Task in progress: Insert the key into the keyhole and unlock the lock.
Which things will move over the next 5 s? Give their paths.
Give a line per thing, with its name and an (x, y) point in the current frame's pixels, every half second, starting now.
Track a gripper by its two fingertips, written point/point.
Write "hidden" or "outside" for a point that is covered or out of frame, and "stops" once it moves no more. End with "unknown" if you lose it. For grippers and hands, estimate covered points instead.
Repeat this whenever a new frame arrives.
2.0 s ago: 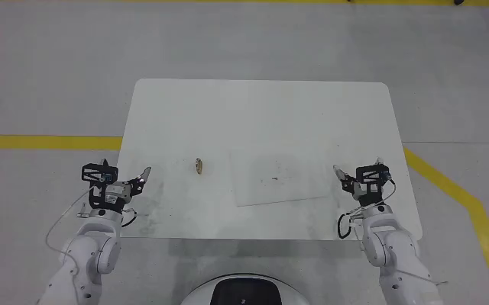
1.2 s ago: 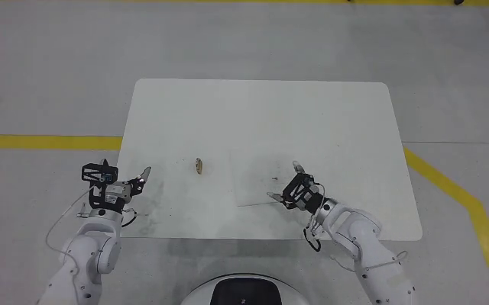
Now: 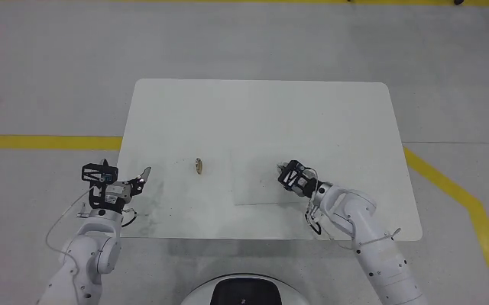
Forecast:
small silver key: (279, 167) (302, 145) (308, 142) (294, 136) (271, 141) (258, 145) (249, 151) (248, 152) (248, 153) (246, 156) (244, 159)
robot's left gripper: (102, 161)/(153, 168) (102, 161)/(153, 168) (102, 158)/(153, 164) (161, 149)/(176, 151) (202, 165)/(184, 150) (235, 160)/(229, 144) (246, 157)/(247, 148) (243, 150)/(243, 148) (243, 155)/(244, 151) stops
robot's right gripper: (276, 168)/(276, 167) (309, 138)/(309, 138) (312, 138)/(312, 138) (296, 125)/(297, 125) (276, 135)/(276, 135) (265, 137)/(265, 137) (249, 145)/(249, 145) (252, 146)/(252, 146) (254, 145)/(254, 145) (250, 145)/(250, 145) (244, 165)/(244, 165)

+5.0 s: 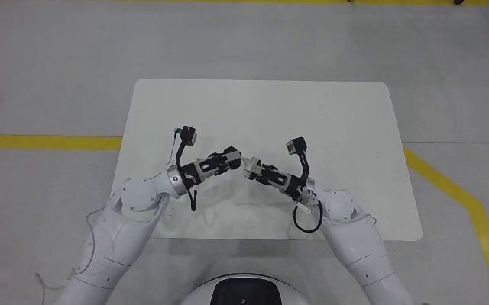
small silver key: (244, 159) (246, 162) (252, 159) (260, 150) (267, 143) stops
brass padlock: hidden hidden hidden hidden (199, 166) (199, 166) (197, 166) (192, 163) (186, 160) (193, 159) (199, 157)
robot's left gripper: (242, 152)/(242, 152) (244, 158)/(244, 158) (242, 160)/(242, 160) (160, 146)/(164, 143) (146, 164)/(171, 165) (172, 164)/(202, 174) (189, 159)/(205, 164) (196, 162)/(197, 163) (184, 155)/(184, 154) (196, 158)/(195, 157) (200, 153)/(200, 153)
robot's right gripper: (244, 165)/(244, 165) (249, 164)/(247, 165) (245, 166)/(245, 166) (268, 146)/(268, 146) stops

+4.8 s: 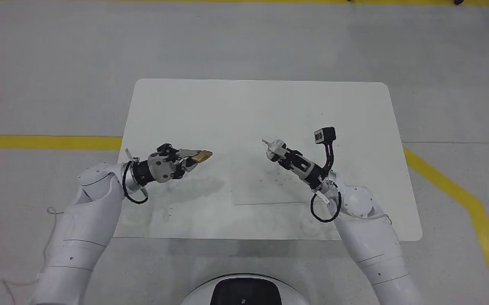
small silver key: (267, 143) (267, 143) (277, 131) (275, 129) (270, 132) (271, 146) (263, 156) (262, 159) (260, 162) stops
brass padlock: (199, 157) (199, 156) (226, 143) (234, 134) (244, 136) (247, 147) (248, 149) (248, 154) stops
robot's left gripper: (200, 154)/(200, 153) (200, 153)/(200, 152) (228, 141)/(228, 140) (237, 125)/(237, 124) (245, 135)/(245, 134) (249, 145)/(249, 144) (250, 148)/(250, 147) (251, 153)/(251, 152) stops
robot's right gripper: (269, 145)/(269, 145) (269, 145)/(269, 145) (281, 134)/(281, 134) (284, 130)/(284, 130) (272, 136)/(273, 136) (273, 149)/(273, 148) (264, 159)/(264, 158) (263, 163)/(263, 162) (261, 167)/(261, 166) stops

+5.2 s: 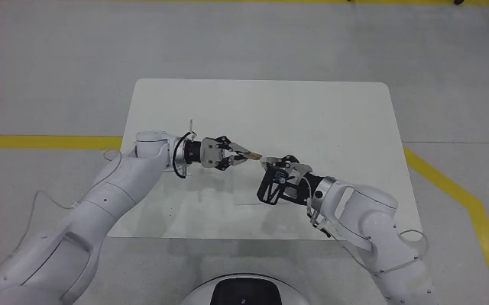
small silver key: (261, 159) (269, 161) (281, 162) (299, 164) (309, 170) (309, 165) (303, 158) (290, 152) (288, 153) (280, 159) (281, 158)
brass padlock: (248, 155) (247, 155) (247, 156) (257, 159) (265, 150) (260, 163) (248, 161) (244, 150) (252, 154) (260, 155) (262, 157)
robot's left gripper: (251, 154)/(251, 153) (252, 158)/(252, 157) (246, 153)/(246, 152) (252, 150)/(251, 149) (268, 149)/(268, 148) (269, 150)/(269, 149) (251, 155)/(251, 154) (244, 146)/(244, 145) (256, 153)/(256, 151) (262, 154)/(262, 153) (265, 154)/(265, 153)
robot's right gripper: (262, 162)/(262, 162) (268, 165)/(269, 164) (271, 163)/(272, 162) (296, 162)/(297, 162) (309, 174)/(309, 174) (309, 173)/(309, 173) (302, 158)/(303, 158) (286, 154)/(286, 153) (286, 156)/(286, 156) (278, 163)/(278, 162) (281, 159)/(281, 159)

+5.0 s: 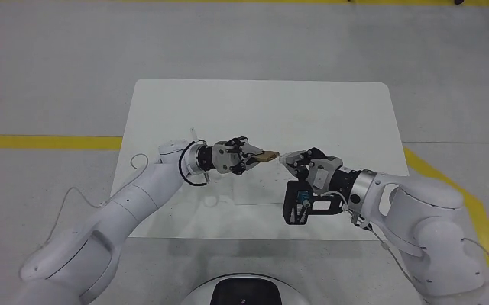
small silver key: (281, 158) (280, 156) (278, 159) (276, 163) (280, 169) (284, 173) stops
brass padlock: (262, 157) (262, 154) (263, 156) (263, 157) (263, 159) (265, 166) (267, 171) stops
robot's left gripper: (265, 154)/(265, 153) (265, 151)/(264, 150) (265, 154)/(265, 153) (265, 156)/(265, 155) (265, 156)/(265, 155) (269, 166)/(268, 165) (268, 169)/(268, 168) (270, 172)/(270, 171) stops
robot's right gripper: (281, 159)/(281, 159) (280, 158)/(280, 158) (278, 161)/(278, 160) (275, 165)/(275, 165) (275, 175)/(275, 174) (281, 179)/(281, 178) (285, 179)/(285, 179) (284, 183)/(284, 182) (282, 183)/(282, 183) (280, 181)/(280, 181) (280, 179)/(280, 178)

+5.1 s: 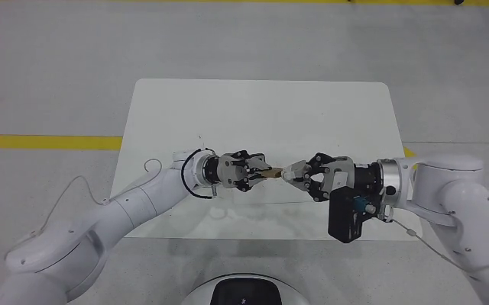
small silver key: (284, 174) (282, 168) (280, 163) (282, 143) (289, 137) (285, 126) (283, 127) (281, 128) (279, 129) (277, 138) (277, 148)
brass padlock: (267, 173) (265, 166) (263, 159) (263, 141) (270, 136) (267, 128) (267, 128) (267, 128) (265, 129) (262, 137) (263, 145)
robot's left gripper: (272, 172)/(271, 171) (271, 171)/(271, 169) (264, 158)/(263, 157) (262, 141)/(261, 141) (263, 125)/(263, 125) (267, 129)/(266, 128) (267, 129)/(267, 129) (267, 127)/(266, 127) (265, 129)/(265, 128) (261, 143)/(260, 142) (263, 146)/(263, 146)
robot's right gripper: (281, 177)/(281, 176) (282, 182)/(282, 163) (295, 168)/(298, 146) (320, 136)/(320, 136) (329, 113)/(329, 112) (304, 115)/(304, 115) (292, 115)/(292, 115) (289, 115)/(290, 115) (276, 144)/(308, 101) (286, 169)/(298, 130) (279, 160)/(286, 135)

